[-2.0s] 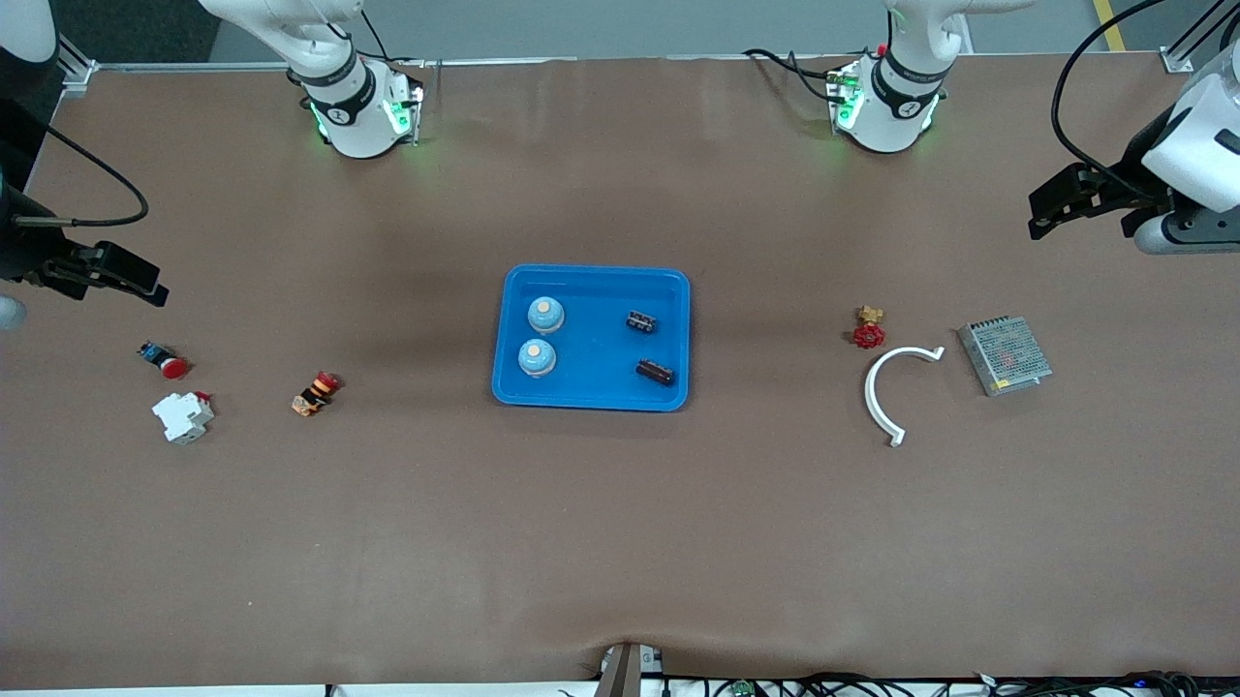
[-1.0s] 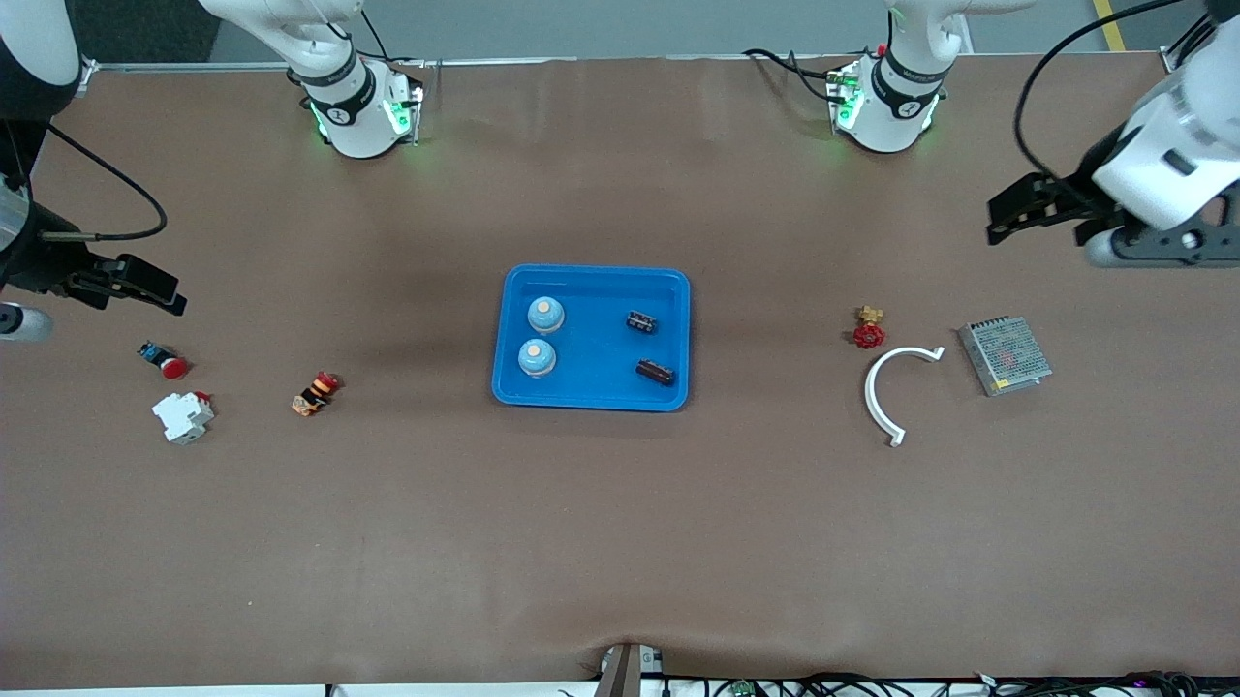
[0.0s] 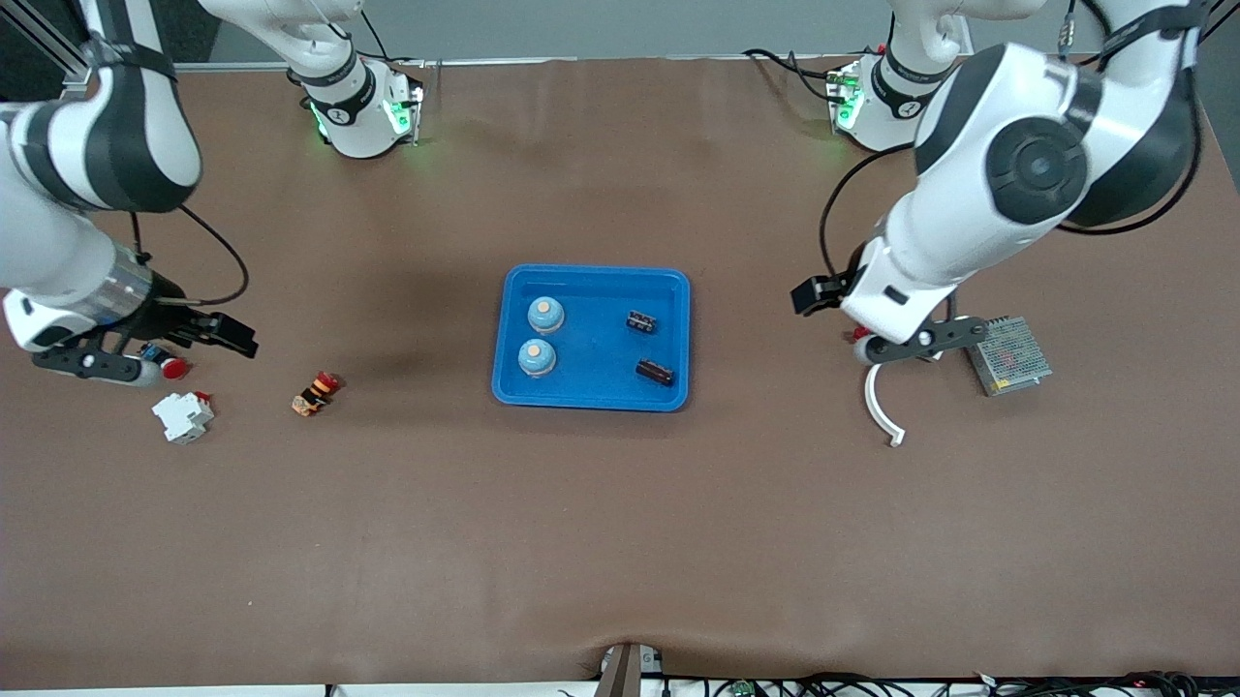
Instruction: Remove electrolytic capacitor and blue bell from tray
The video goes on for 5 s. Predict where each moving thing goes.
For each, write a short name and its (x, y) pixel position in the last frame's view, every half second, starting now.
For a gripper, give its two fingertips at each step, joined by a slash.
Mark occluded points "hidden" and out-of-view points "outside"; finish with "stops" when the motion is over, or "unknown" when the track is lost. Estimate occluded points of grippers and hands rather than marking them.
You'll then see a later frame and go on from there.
blue bell: (537, 356) (537, 356) (537, 356) (537, 356) (537, 356) (537, 356) (537, 356) (537, 356) (537, 356) (482, 370) (419, 384)
robot's left gripper: (807, 309)/(874, 296) (718, 322)/(774, 296) (658, 324)/(701, 288) (633, 341)/(667, 304) (624, 332)/(656, 297) (633, 331)/(652, 306) (642, 339)/(653, 325) (697, 368)/(709, 352) (773, 378)/(787, 363) (833, 401)/(847, 387) (858, 415)/(870, 399)
robot's right gripper: (192, 343)/(251, 352) (251, 356)/(304, 370) (366, 336)/(414, 359) (448, 335)/(490, 361) (476, 342)/(515, 369) (498, 341)/(536, 368) (511, 341)/(548, 368) (522, 344)/(553, 368) (525, 348)/(551, 367) (470, 356)/(502, 372) (398, 377)/(434, 385)

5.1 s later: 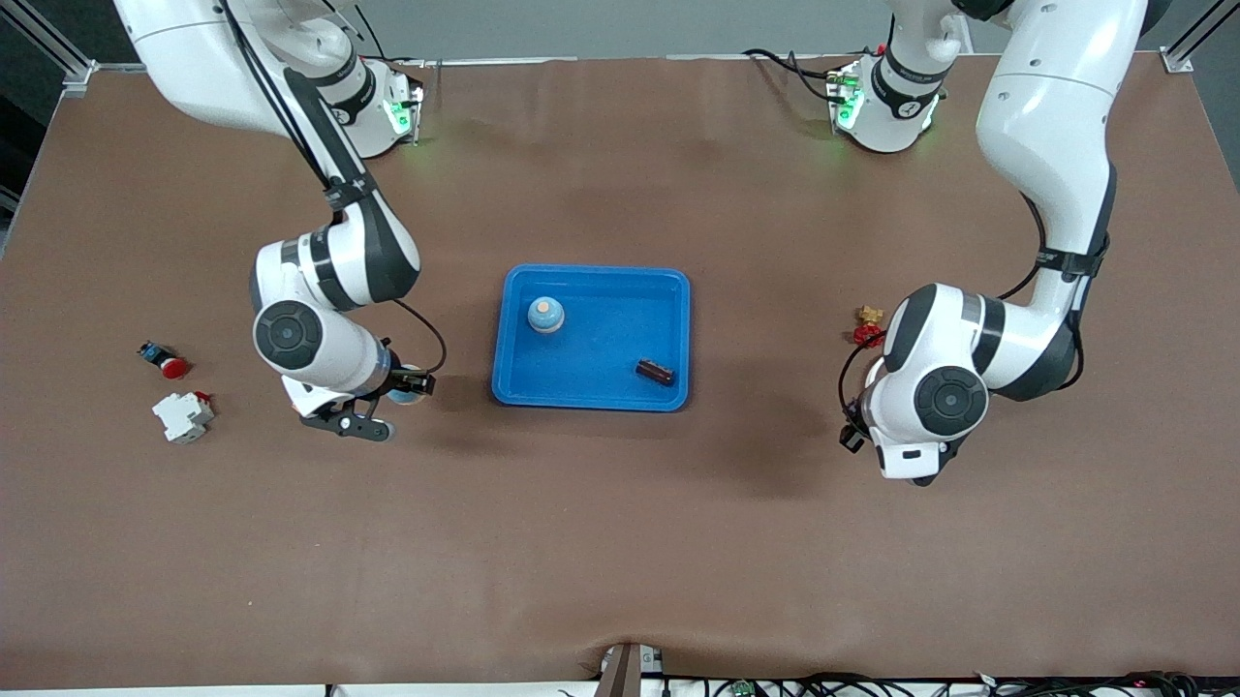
blue bell: (403, 387) (396, 394) (389, 402) (381, 405) (360, 401) stops
robot's left gripper: (853, 421)/(865, 405) (833, 425)/(845, 410) (824, 434)/(836, 418) (777, 447)/(812, 409) (691, 403)/(722, 360) (659, 383)/(687, 340) (643, 391)/(664, 354) (635, 382)/(655, 350) (645, 370)/(653, 356) (685, 363)/(697, 348) (810, 379)/(825, 366)
robot's right gripper: (387, 381)/(422, 388) (398, 385)/(431, 391) (372, 399)/(406, 403) (365, 402)/(398, 403) (343, 400)/(375, 399) (342, 398)/(383, 398) (357, 388)/(400, 390) (400, 364)/(446, 374) (467, 325)/(513, 338) (507, 300)/(553, 312) (517, 299)/(563, 312)

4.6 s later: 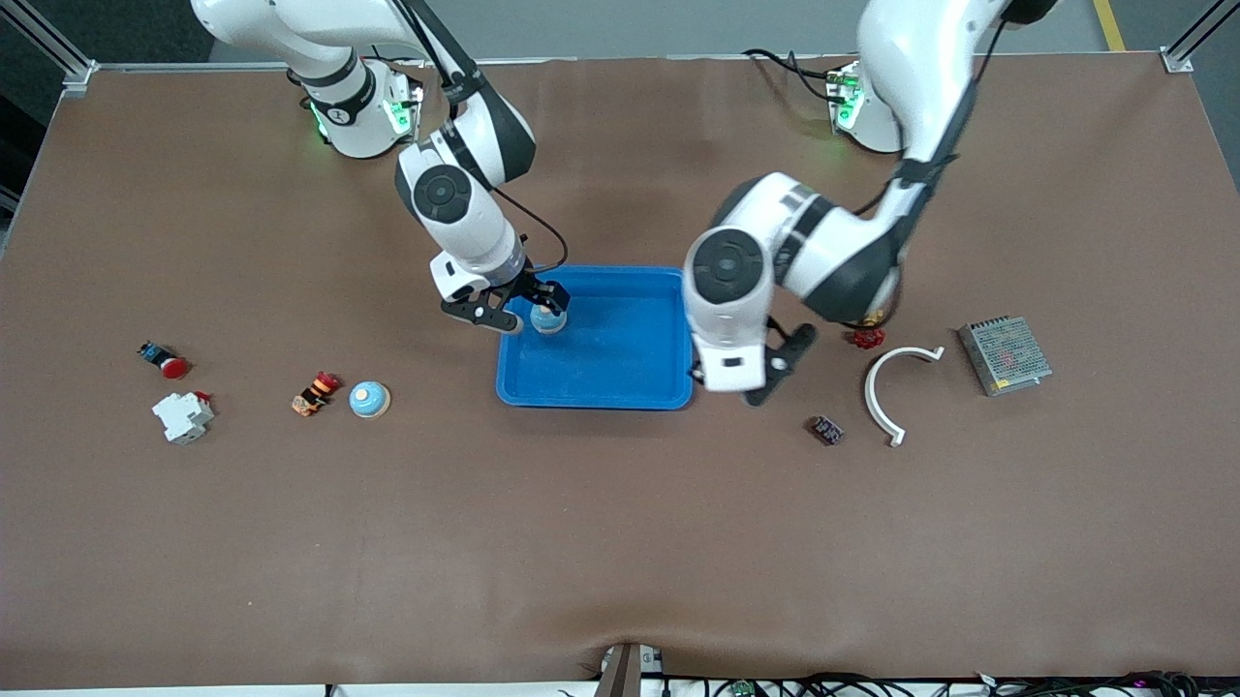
blue bell: (548, 316) (548, 316) (548, 317) (546, 319) (545, 322) (517, 350) (478, 400) (462, 443) (457, 466) (442, 479) (436, 486)
robot's left gripper: (721, 366)/(734, 350) (843, 383)/(858, 370) (924, 397)/(941, 386) (966, 415)/(985, 407) (996, 423)/(1015, 415) (991, 434)/(1007, 427) (945, 430)/(961, 422) (941, 414)/(956, 407) (955, 421)/(1001, 397) (981, 409)/(1040, 382) (1045, 381)/(1117, 352)
robot's right gripper: (511, 297)/(557, 310) (522, 302)/(567, 314) (532, 309)/(575, 321) (535, 311)/(574, 322) (538, 316)/(568, 325) (522, 327)/(554, 338) (449, 395)/(482, 406) (458, 439)/(491, 449) (445, 459)/(478, 468) (431, 472)/(464, 479) (422, 483)/(456, 490)

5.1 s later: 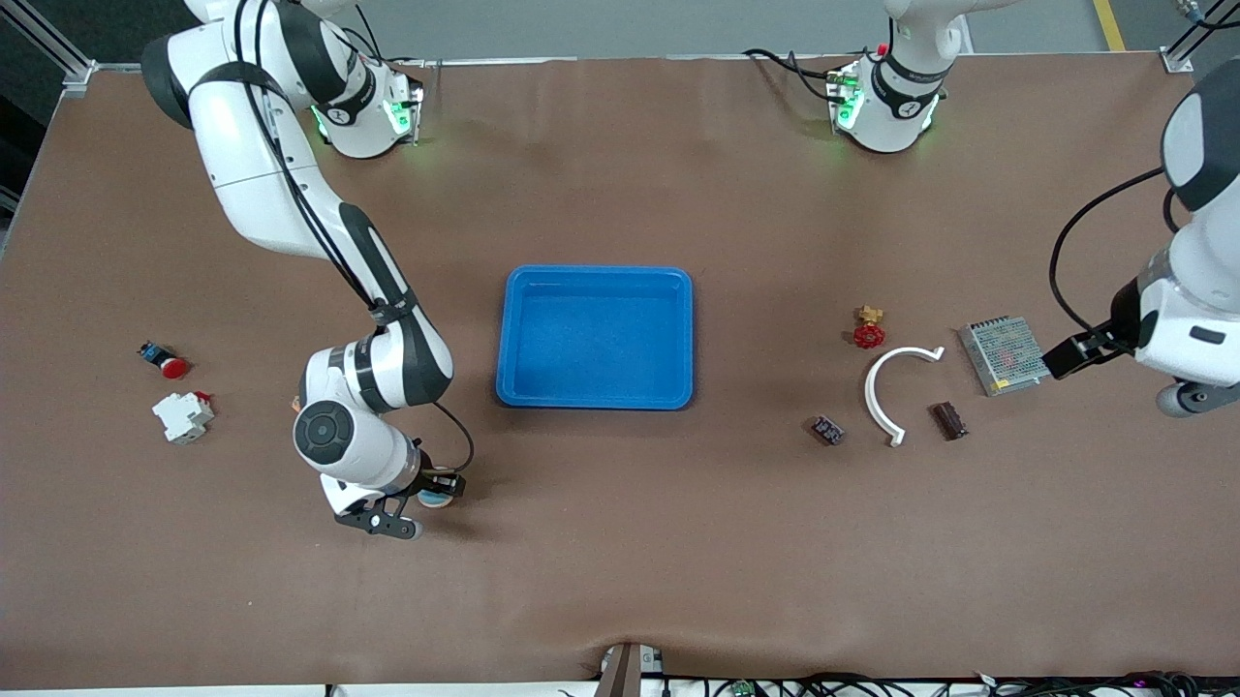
robot's left gripper: (1058, 372)/(1131, 342) (1075, 337)/(1157, 312) (1113, 298)/(1202, 291) (1102, 264)/(1190, 259) (1111, 238)/(1201, 232) (1102, 239)/(1192, 233) (1097, 219)/(1186, 214) (1078, 216)/(1168, 214) (1072, 218)/(1161, 213) stops
robot's right gripper: (422, 484)/(455, 491) (415, 485)/(456, 493) (386, 480)/(437, 488) (299, 475)/(357, 475) (211, 456)/(277, 458) (174, 443)/(240, 446) (157, 440)/(225, 439) (100, 369)/(177, 368) (97, 302)/(177, 305) (96, 277)/(177, 280) (96, 274)/(177, 277)

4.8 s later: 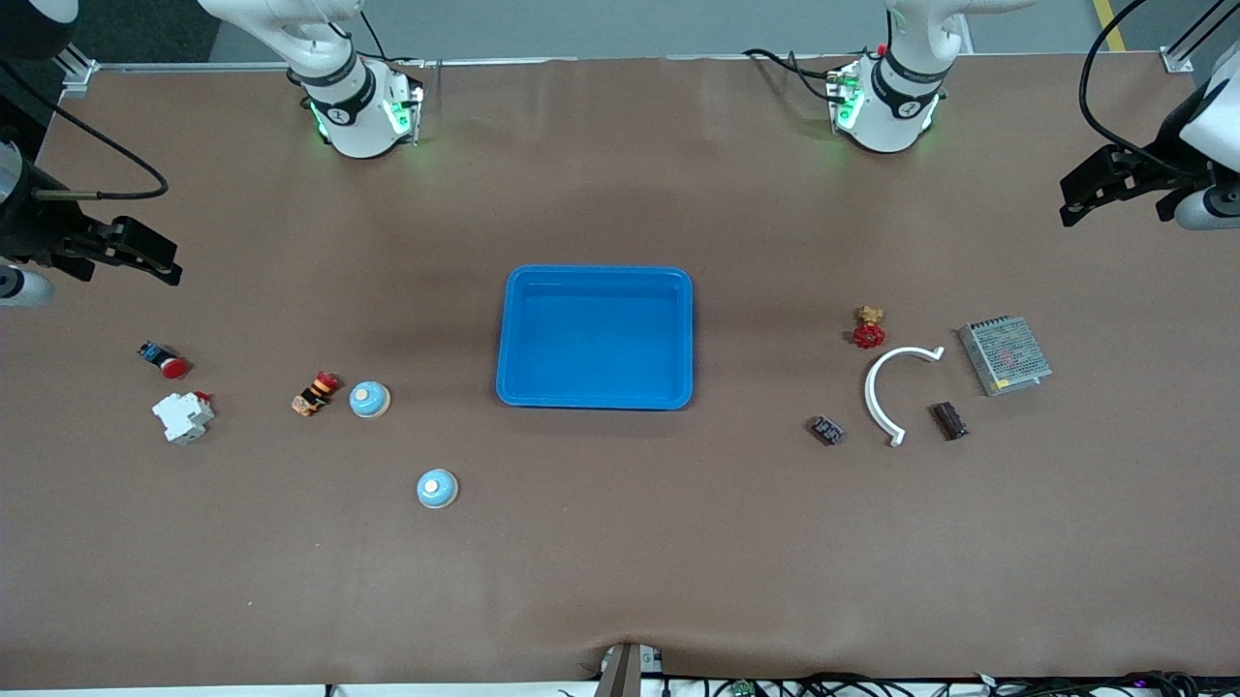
robot's right gripper: (96, 275)/(177, 278) (105, 264)/(182, 267) (85, 257)/(162, 261) (70, 263)/(148, 267) (65, 267)/(144, 271) (58, 267)/(139, 272) (57, 268)/(138, 273) (56, 271)/(137, 276) (57, 272)/(138, 277) (60, 273)/(140, 277) (69, 275)/(148, 280)

